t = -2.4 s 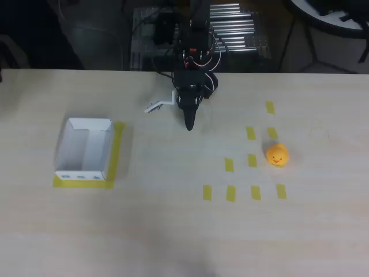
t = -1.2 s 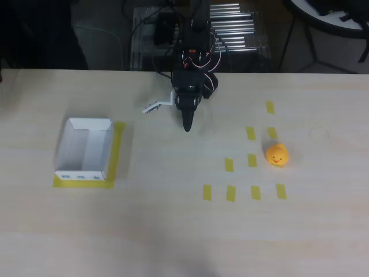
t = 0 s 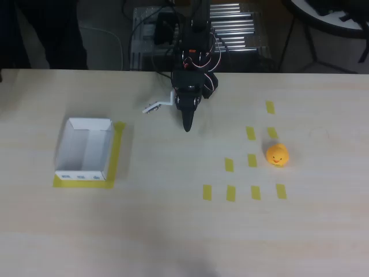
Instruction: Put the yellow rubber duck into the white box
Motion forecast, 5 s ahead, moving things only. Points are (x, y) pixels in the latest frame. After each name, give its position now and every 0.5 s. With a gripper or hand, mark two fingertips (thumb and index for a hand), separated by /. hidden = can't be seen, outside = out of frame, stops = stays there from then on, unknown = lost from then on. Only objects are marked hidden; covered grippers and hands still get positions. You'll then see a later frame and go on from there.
human hand: outside outside outside outside outside outside outside outside (1, 107)/(6, 110) (1, 117)/(8, 116) (2, 126)/(9, 123)
gripper: (188, 132)/(188, 132) (188, 132)/(188, 132) (191, 134)/(192, 134) (186, 128)/(187, 129) (193, 95)/(195, 96) (217, 100)/(225, 106) (239, 114)/(254, 124) (254, 123)/(271, 134) (254, 134)/(271, 147) (284, 121)/(306, 130) (264, 140)/(282, 154)

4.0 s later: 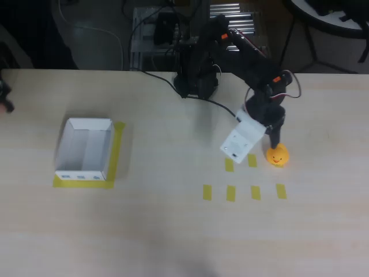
yellow rubber duck: (277, 155) (277, 155) (277, 155) (277, 154) (277, 153) (277, 151) (274, 148) (271, 150) (268, 151) (259, 143) (226, 133)
human hand: (1, 107)/(6, 110) (1, 117)/(8, 116) (2, 126)/(9, 123) (4, 131)/(14, 127) (8, 133)/(21, 129) (12, 135)/(28, 132) (3, 136)/(13, 134) outside outside outside outside
gripper: (254, 134)/(271, 147) (284, 121)/(306, 130) (264, 140)/(282, 154) (261, 143)/(278, 158) (260, 144)/(275, 159) (270, 144)/(287, 158) (268, 144)/(276, 151) (267, 147)/(271, 152) (264, 148)/(268, 153) (257, 140)/(261, 145) (228, 131)/(230, 136)

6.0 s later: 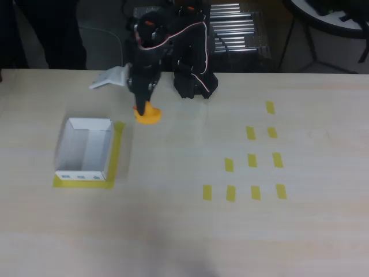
yellow rubber duck: (148, 114) (107, 109) (92, 116) (94, 131) (90, 145) (89, 151) (87, 157) stops
gripper: (145, 110)/(143, 114) (105, 104)/(101, 108) (82, 108)/(77, 111) (94, 126)/(90, 130) (88, 141)/(84, 145) (85, 143)/(66, 158) (85, 143)/(60, 162) (124, 154)/(104, 181) (174, 136)/(166, 159) (202, 126)/(199, 148) (211, 128)/(210, 146)

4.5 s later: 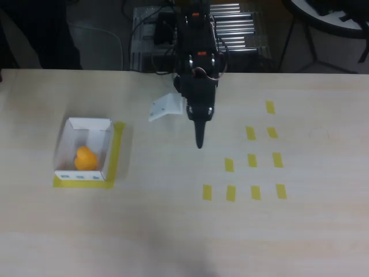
gripper: (202, 126)/(199, 148) (211, 128)/(210, 146) (201, 130)/(199, 145) (201, 133)/(199, 146) (202, 131)/(201, 140) (200, 134)/(200, 134) (199, 133)/(199, 133) (197, 135)/(197, 135) stops

